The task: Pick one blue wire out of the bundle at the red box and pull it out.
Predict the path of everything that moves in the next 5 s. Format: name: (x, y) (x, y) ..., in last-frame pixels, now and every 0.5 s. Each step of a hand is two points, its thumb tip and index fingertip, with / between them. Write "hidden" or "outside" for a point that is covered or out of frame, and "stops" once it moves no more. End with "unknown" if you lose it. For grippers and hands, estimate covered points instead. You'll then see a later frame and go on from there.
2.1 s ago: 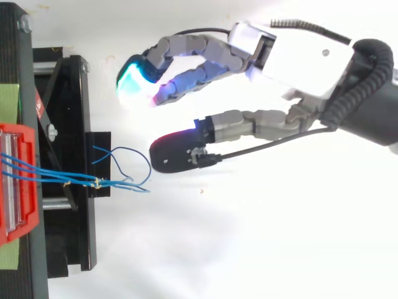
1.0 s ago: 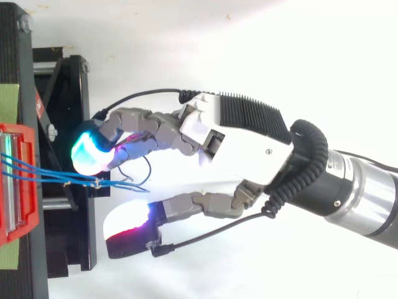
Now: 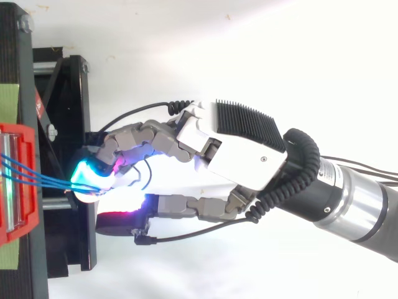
thin blue wire: (92, 188) (93, 201) (111, 207) (121, 208) (128, 208) (134, 210) (144, 212) (154, 210) (159, 210) stops
thin blue wire: (90, 191) (93, 204) (111, 213) (122, 217) (129, 220) (135, 222) (143, 218) (152, 213) (156, 212) (157, 217) (157, 222)
thin blue wire: (87, 189) (90, 201) (108, 206) (117, 207) (124, 207) (131, 209) (140, 214) (150, 214) (155, 212) (155, 215) (155, 220)
five-fingered robot hand: (102, 206)/(87, 194) (104, 222)/(93, 211) (143, 246)/(136, 231) (158, 247)/(155, 233) (164, 241)/(164, 229) (169, 237)/(172, 226) (181, 232)/(185, 221) (196, 228)/(202, 214) (201, 227)/(206, 212) (207, 235)/(207, 218) (214, 246)/(209, 226)

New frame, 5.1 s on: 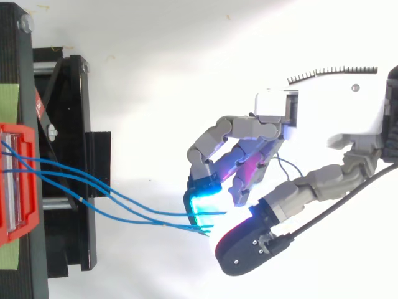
thin blue wire: (159, 212) (160, 209) (160, 206) (162, 207) (163, 201) (163, 178) (164, 150) (164, 140) (165, 133) (165, 139) (166, 163)
thin blue wire: (157, 224) (157, 221) (158, 219) (159, 216) (161, 213) (160, 194) (161, 169) (162, 159) (163, 151) (164, 155) (165, 176)
thin blue wire: (155, 221) (156, 217) (157, 214) (158, 212) (159, 207) (159, 184) (160, 157) (161, 148) (162, 142) (162, 147) (160, 174)
five-fingered robot hand: (215, 248)/(209, 228) (213, 237)/(206, 224) (211, 225)/(202, 220) (212, 225)/(205, 219) (213, 218)/(208, 212) (209, 193)/(207, 185) (207, 160)/(206, 152) (207, 148)/(208, 138) (208, 140)/(210, 128) (211, 145)/(211, 132) (214, 170)/(213, 155)

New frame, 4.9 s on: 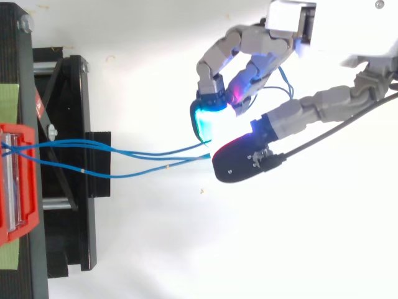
thin blue wire: (165, 153) (169, 202) (169, 210) (172, 200) (173, 197) stops
thin blue wire: (164, 168) (168, 207) (168, 212) (172, 204) (174, 203) (173, 205) stops
thin blue wire: (162, 159) (152, 237) (93, 183) (88, 172) (82, 179) (85, 178) (88, 176) (90, 174) (92, 173) (90, 173) (87, 174)
five-fingered robot hand: (212, 159)/(211, 143) (224, 214)/(219, 203) (225, 221)/(219, 212) (228, 210)/(223, 200) (230, 205)/(225, 196) (232, 204)/(224, 196) (231, 202)/(223, 194) (229, 199)/(223, 193) (228, 197)/(223, 192) stops

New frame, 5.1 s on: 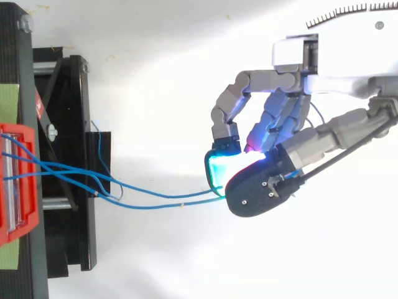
thin blue wire: (173, 197) (173, 192) (173, 191) (172, 183) (171, 175) (171, 169) (171, 169) (173, 161) stops
thin blue wire: (175, 206) (177, 202) (177, 204) (174, 204) (171, 204) (167, 212) (168, 204) (167, 185) (134, 211) (100, 237) (94, 238)
thin blue wire: (87, 174) (91, 172) (86, 173) (85, 170) stops
five-fingered robot hand: (227, 196)/(223, 191) (228, 194)/(224, 189) (227, 197)/(224, 189) (212, 189)/(211, 181) (197, 182)/(199, 172) (193, 176)/(197, 166) (195, 175)/(198, 163) (209, 164)/(215, 148) (202, 164)/(207, 147) (195, 163)/(199, 146) (194, 163)/(198, 146)

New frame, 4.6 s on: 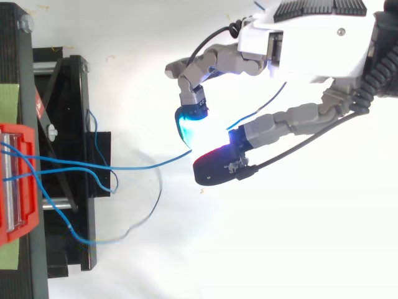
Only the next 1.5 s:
thin blue wire: (93, 242) (94, 237) (94, 232) (95, 229)

